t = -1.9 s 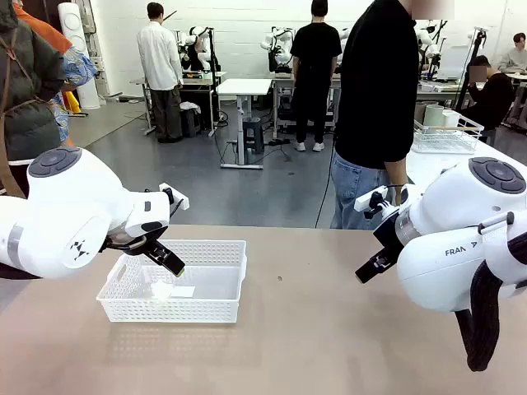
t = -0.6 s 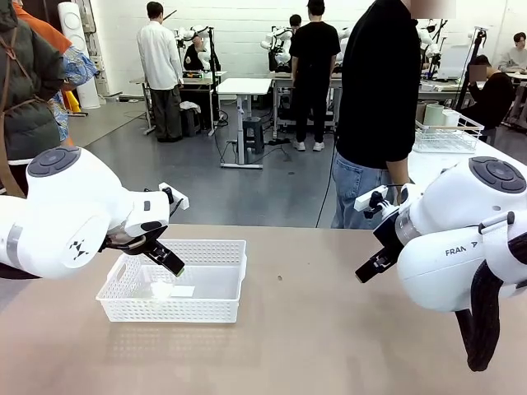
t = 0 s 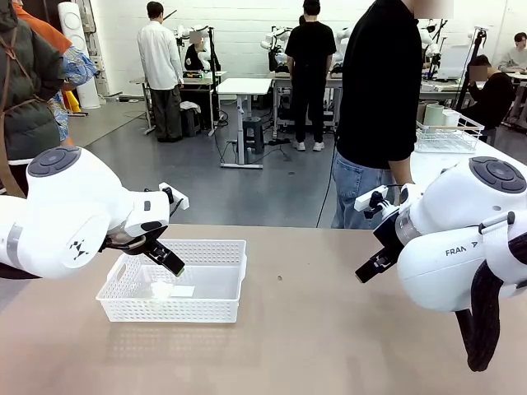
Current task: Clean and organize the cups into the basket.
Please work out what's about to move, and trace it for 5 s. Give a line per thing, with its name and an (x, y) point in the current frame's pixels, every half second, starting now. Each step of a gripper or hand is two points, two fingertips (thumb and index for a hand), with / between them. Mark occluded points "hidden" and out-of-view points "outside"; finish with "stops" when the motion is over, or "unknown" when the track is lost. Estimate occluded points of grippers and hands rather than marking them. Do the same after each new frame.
green cup: (434, 118) (434, 118) (434, 118) (434, 118) (435, 117) (450, 93) hidden hidden hidden hidden (445, 85)
blue towel: hidden hidden hidden hidden (464, 174) (458, 126) (458, 100) (456, 102) (453, 105) (444, 112) (441, 108)
hand on the left: (411, 208)/(408, 216) (407, 198)/(403, 206) (409, 190)/(403, 197) (448, 171)/(453, 175) (466, 148)/(475, 153) (464, 97)/(474, 106) (452, 82)/(458, 80) (454, 85)/(462, 88) (455, 91)/(463, 92) (445, 89)/(452, 93) (446, 83)/(453, 86)
hand on the right: outside outside outside (433, 106)/(442, 105) (432, 109)/(442, 108) (445, 86)/(454, 84) outside outside (429, 94)/(436, 92) outside outside
robot's left gripper: (179, 273)/(153, 254) (185, 270)/(162, 248) (132, 265)/(116, 231) (122, 269)/(108, 234) (120, 252)/(104, 231) (57, 210)/(51, 225) outside outside outside stops
robot's right gripper: (388, 261)/(359, 279) (392, 246)/(365, 267) (438, 240)/(411, 271) (462, 244)/(436, 282) (461, 253)/(436, 278) (482, 266)/(481, 253) outside outside outside stops

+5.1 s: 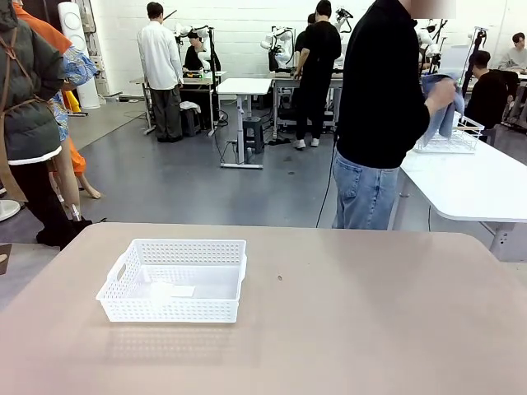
green cup: (445, 85) (439, 112) (433, 181) (427, 259) (411, 277) stops
blue towel: (441, 105) (441, 131) (441, 139) (441, 142) (439, 141) (430, 132) (419, 124) (416, 121) (422, 120) (432, 125) (431, 123)
hand on the left: (447, 81)/(455, 84) (463, 89)/(472, 91) (455, 148)/(458, 157) (440, 220)/(436, 237) (425, 233)/(445, 245) (439, 128)/(449, 137) (430, 98)/(437, 104) (426, 97)/(434, 101) (435, 96)/(443, 100) (445, 96)/(453, 100) (440, 95)/(447, 92)
hand on the right: outside (427, 99)/(436, 98) (435, 106)/(444, 109) (445, 116)/(453, 123) (447, 116)/(455, 123) (437, 101)/(445, 103) (422, 94)/(431, 95) (417, 92)/(426, 92) (425, 90)/(433, 90) (431, 93)/(440, 92) outside
robot's left gripper: outside outside outside outside outside outside outside outside outside outside (16, 231)/outside
robot's right gripper: outside outside outside outside outside outside outside outside outside outside (509, 271)/outside

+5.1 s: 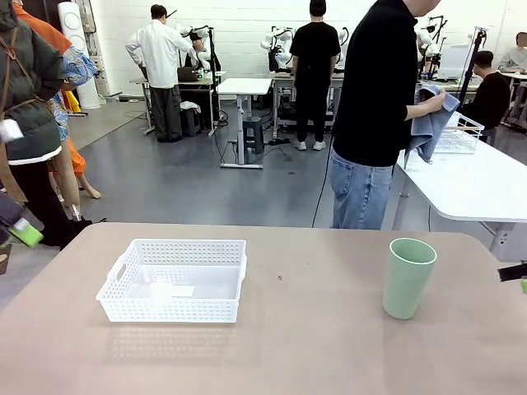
blue towel: (431, 123) (431, 123) (441, 111) (445, 109) (443, 109) (439, 109) (438, 115) (436, 116) (436, 116) (435, 117) (440, 117)
hand on the left: (438, 95)/(445, 91) (440, 89)/(450, 94) (435, 78)/(459, 81) (437, 74)/(463, 78) (438, 77)/(463, 79) (438, 75)/(462, 78) (439, 80)/(461, 85) (442, 79)/(459, 89) (442, 77)/(459, 87) (441, 77)/(459, 86) (445, 79)/(464, 89)
hand on the right: outside (421, 87)/(428, 86) (424, 81)/(432, 76) (423, 82)/(432, 78) (423, 84)/(431, 79) (422, 83)/(431, 79) (426, 83)/(435, 79) (424, 88)/(433, 83) (421, 91)/(430, 86) (419, 94)/(427, 90) (427, 84)/(438, 78)
robot's left gripper: (36, 244)/(7, 245) (102, 250)/(65, 247) (98, 253)/(61, 248) (134, 251)/(95, 252) (147, 252)/(106, 249) (140, 256)/(99, 250) (137, 254)/(95, 248) (135, 258)/(93, 252) (122, 270)/(80, 263) (114, 271)/(74, 259) (106, 275)/(65, 264)
robot's right gripper: (500, 278)/(522, 289) (501, 288)/(518, 300) (499, 288)/(517, 300) (470, 299)/(491, 322) (452, 313)/(471, 336) (438, 286)/(450, 313) (436, 285)/(447, 313) (435, 285)/(446, 313) (425, 277)/(434, 303) (417, 280)/(426, 303) (402, 281)/(412, 304)

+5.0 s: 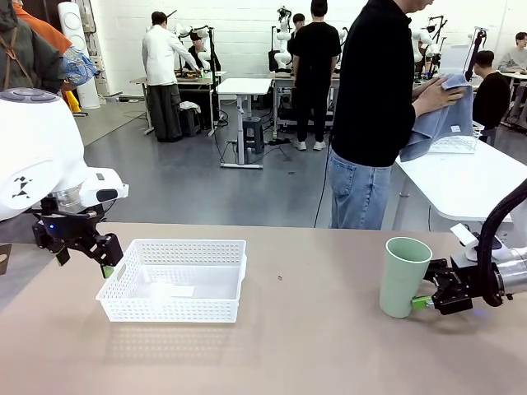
white plastic basket: (175, 281) (175, 281) (175, 281) (175, 281) (175, 281) (176, 281) (181, 282) (204, 284) (244, 286) (279, 286) (281, 286)
green cup: (404, 277) (404, 277) (403, 278) (399, 281) (400, 281) (401, 281) (404, 280) (420, 260) (444, 227) (454, 211) (454, 212)
blue towel: (440, 117) (438, 118) (433, 117) (429, 118) (430, 118) (435, 119) (439, 119) stops
hand on the left: (445, 79)/(464, 89) (445, 80)/(462, 91) (438, 78)/(456, 88) (435, 81)/(451, 93) (434, 81)/(450, 95) (438, 82)/(456, 95) (442, 82)/(462, 95) (444, 83)/(465, 94) (442, 83)/(463, 93) (441, 81)/(461, 87) (440, 81)/(460, 88)
hand on the right: (427, 84)/(438, 78) (423, 91)/(432, 86) (417, 91)/(426, 86) (414, 89)/(424, 84) (410, 93)/(420, 88) (415, 92)/(426, 87) (422, 89)/(433, 83) (424, 91)/(435, 86) (422, 93)/(432, 89) stops
robot's left gripper: (106, 275)/(65, 264) (101, 288)/(59, 279) (118, 289)/(77, 284) (130, 290)/(91, 287) (119, 299)/(111, 298) (119, 300)/(108, 299) (115, 299)/(113, 299) (141, 298)/(140, 298) (184, 304)/(182, 304) (214, 297)/(212, 297) (216, 298)/(214, 298)
robot's right gripper: (402, 281)/(412, 304) (394, 283)/(404, 306) (385, 287)/(396, 311) (381, 290)/(392, 315) (379, 300)/(382, 306) (380, 292)/(389, 313) (381, 296)/(387, 309) (395, 276)/(404, 299) (424, 221)/(432, 246) (422, 224)/(431, 249) (422, 225)/(431, 249)

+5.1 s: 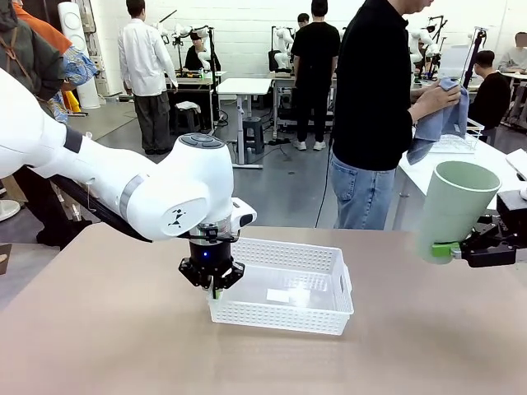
green cup: (454, 212) (361, 188) (346, 223) (331, 258) (326, 262) (321, 265) (316, 270) (307, 278) (307, 282) (306, 288) (304, 295)
hand on the left: (440, 81)/(460, 88) (436, 79)/(455, 85) outside outside outside (430, 86)/(443, 90) (435, 88)/(447, 93) (439, 90)/(450, 94) stops
robot's right gripper: (421, 225)/(429, 250) (361, 206)/(368, 234) (360, 242)/(370, 270) (348, 265)/(359, 290) (331, 279)/(340, 301) (332, 278)/(341, 300) (331, 279)/(336, 302) (323, 290)/(322, 311) (321, 289)/(323, 311) (318, 295)/(321, 317) (315, 291)/(319, 316)

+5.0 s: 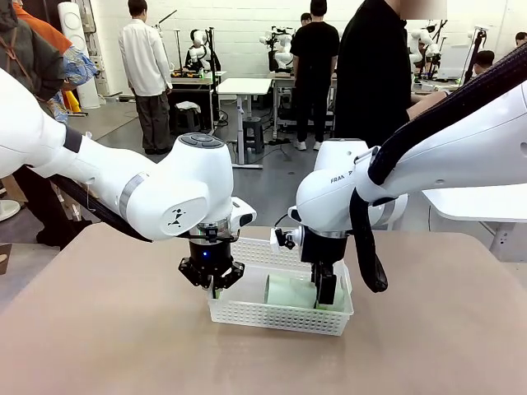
brown cup: hidden hidden hidden hidden hidden hidden (434, 116) (449, 143) (408, 242) (407, 256) (406, 270)
blue towel: hidden hidden hidden hidden (441, 143) (436, 133) (431, 128) (423, 142) (431, 138) (426, 134) (421, 129)
hand on the left: (437, 92)/(448, 94) outside outside outside outside outside (453, 98)/(463, 105) (461, 123)/(473, 133) (428, 208)/(408, 230) (428, 165)/(418, 182) (428, 122)/(428, 134)
hand on the right: (415, 98)/(424, 96) outside outside outside outside outside (429, 94)/(439, 92) (438, 105)/(449, 103) (437, 112)/(450, 109) (432, 104)/(444, 102) (427, 96)/(438, 95)
robot's right gripper: (315, 291)/(319, 316) (315, 284)/(319, 309) (322, 231)/(327, 259) (321, 236)/(326, 264) (318, 221)/(325, 245) (392, 168)/(418, 190) (449, 214)/(462, 234) (476, 248)/(482, 266) (480, 246)/(487, 263) stops

